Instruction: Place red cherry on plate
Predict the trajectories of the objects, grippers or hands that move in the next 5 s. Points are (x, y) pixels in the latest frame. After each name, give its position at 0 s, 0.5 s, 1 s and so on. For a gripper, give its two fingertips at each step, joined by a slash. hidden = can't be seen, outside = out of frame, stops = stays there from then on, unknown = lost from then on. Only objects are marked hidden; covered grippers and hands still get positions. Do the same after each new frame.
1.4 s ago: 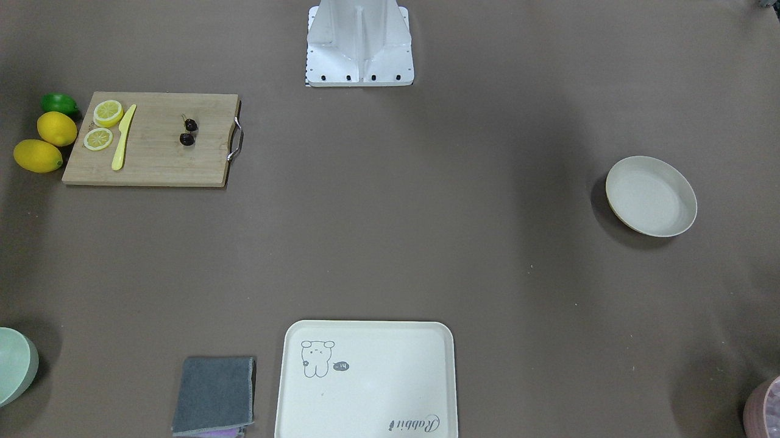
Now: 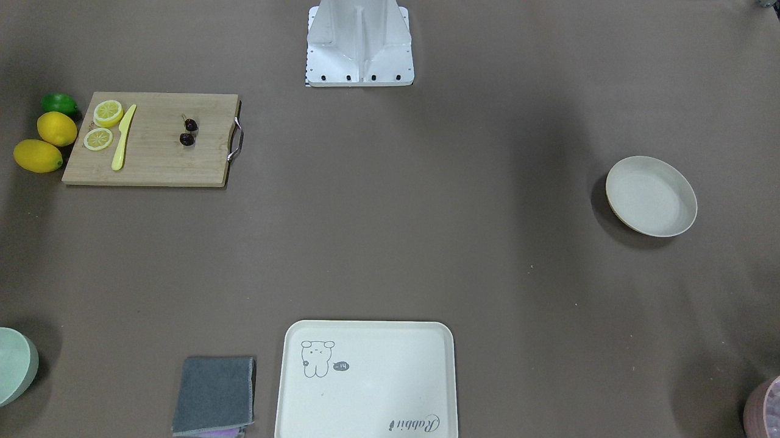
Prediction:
round cream plate: (651, 196) (651, 196) (651, 196) (651, 196) (651, 196) (651, 196) (651, 196) (651, 196) (648, 195) (639, 194) (630, 192)
robot's left gripper: outside outside/(768, 166) (768, 191)/(739, 175) (751, 197)/(722, 182) (740, 203)/(710, 189) (733, 204)/(702, 191) (721, 207)/(691, 193) (715, 207)/(688, 194) (700, 207)/(685, 201) (676, 207)/(671, 205) (665, 201)/(662, 200)

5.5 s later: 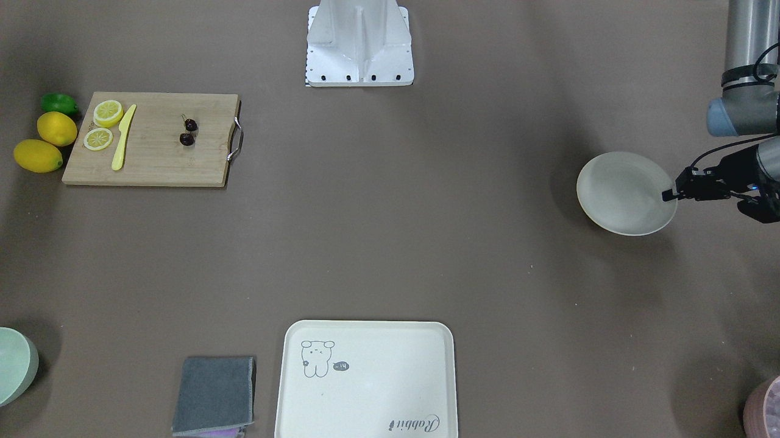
round cream plate: (626, 193) (602, 194) (577, 195) (524, 181) (461, 163) (397, 145) (374, 154) (377, 178) (375, 183) (373, 188) (372, 191)
robot's left gripper: (663, 198)/(662, 197) (660, 201)/(659, 201) (620, 197)/(618, 197) (504, 171)/(501, 170) (444, 151)/(441, 150) (424, 138)/(422, 137) (413, 153)/(411, 152) (422, 183)/(420, 183) (418, 196)/(415, 195) (429, 193)/(398, 184) (485, 207)/(448, 198)

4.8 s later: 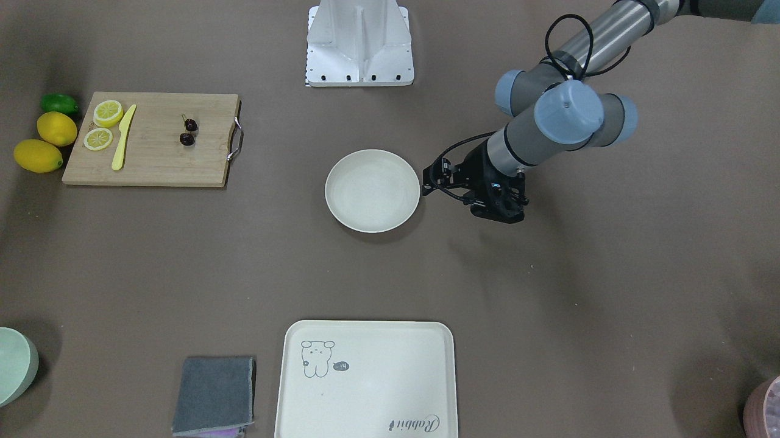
robot's left gripper: (459, 200)/(422, 191) (562, 219)/(528, 212) (681, 215)/(653, 209) (734, 201)/(706, 194) (766, 180)/(744, 173) outside/(778, 168) outside outside outside outside outside
robot's right gripper: outside outside outside outside outside outside outside outside outside (113, 91)/(61, 96) (208, 106)/(161, 109)

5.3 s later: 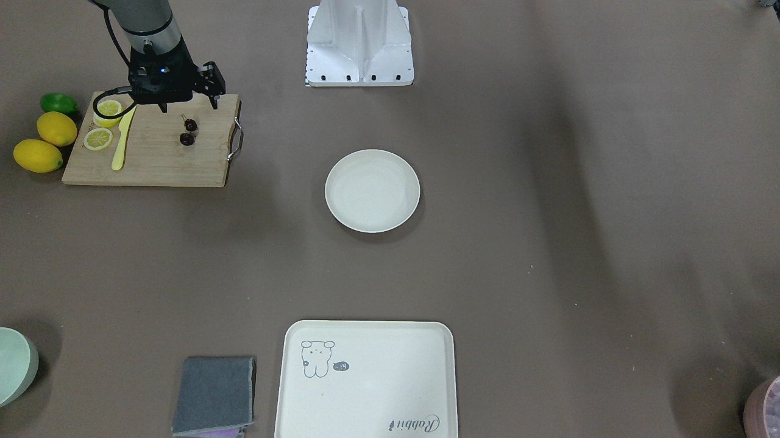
dark red cherry pair: (188, 131) (188, 131) (188, 131) (188, 131) (190, 131) (191, 126) (194, 112) (200, 81) (251, 90) (308, 103) (349, 127)
robot's right gripper: (214, 110)/(168, 113) (204, 128)/(161, 132) (203, 135)/(164, 138) (201, 137)/(179, 138) (197, 139)/(185, 140) (199, 138)/(190, 139) (199, 118)/(189, 119) (204, 84)/(193, 84) (244, 82)/(232, 83) (320, 109)/(309, 110) (386, 137)/(376, 137)

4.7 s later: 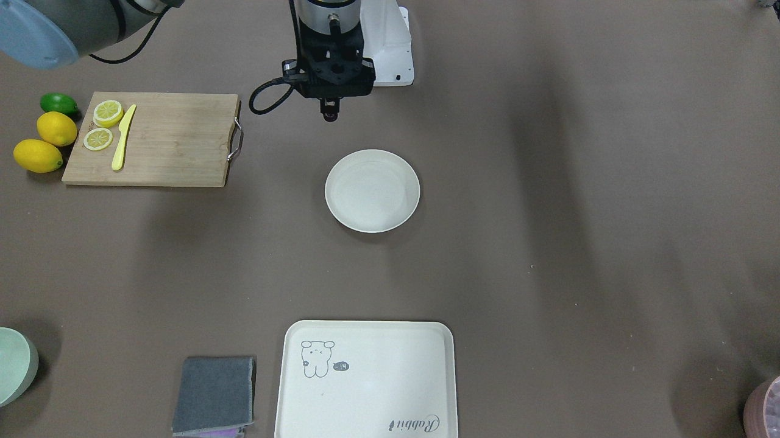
dark red cherry pair: (329, 108) (362, 138) (384, 162) (380, 171) (375, 181) (372, 189) stops
robot's right gripper: (351, 118)/(340, 118) (392, 149)/(382, 149) (386, 174)/(377, 175) (379, 191)/(370, 191) (387, 195)/(364, 197) (402, 169)/(358, 173) (313, 150)/(262, 156) (132, 188)/(70, 185) outside outside outside

